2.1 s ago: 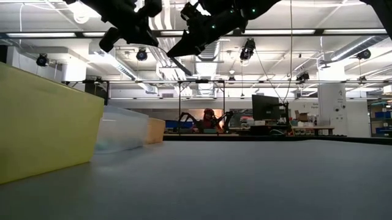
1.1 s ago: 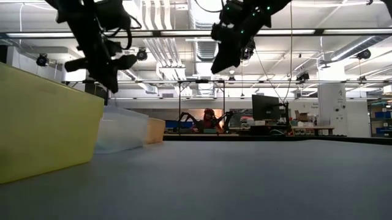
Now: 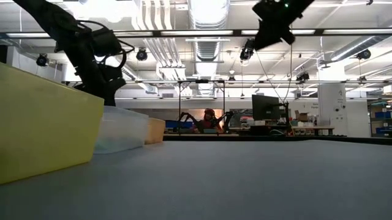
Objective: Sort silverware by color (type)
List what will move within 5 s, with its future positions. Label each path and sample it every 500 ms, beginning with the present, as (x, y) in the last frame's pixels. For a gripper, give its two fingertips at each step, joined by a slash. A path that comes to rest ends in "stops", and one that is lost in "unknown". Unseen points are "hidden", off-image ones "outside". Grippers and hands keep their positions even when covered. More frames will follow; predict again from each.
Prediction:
robot's left gripper: (113, 113)/(115, 113) (130, 102)/(132, 101) (151, 33)/(149, 29) (145, 9)/(143, 5) outside outside (100, 39)/(100, 36) (97, 41)/(97, 37) (103, 84)/(104, 83) (97, 93)/(99, 92) (96, 92)/(99, 90)
robot's right gripper: (249, 47)/(252, 49) (255, 58)/(258, 61) (271, 85)/(274, 87) (277, 99)/(279, 101) (284, 110)/(286, 112) (289, 106)/(292, 109) (292, 86)/(294, 89) (293, 79)/(294, 82) (293, 82)/(295, 85) (294, 77)/(295, 81) (294, 78)/(295, 81)

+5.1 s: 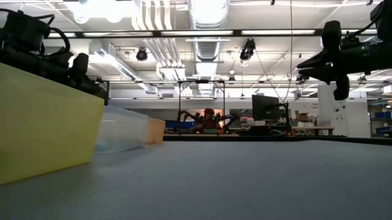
robot's right gripper: (294, 78)/(295, 81) (294, 78)/(295, 81) (294, 78)/(295, 81) (294, 78)/(295, 81) (294, 78)/(295, 81) (296, 89)/(298, 92) stops

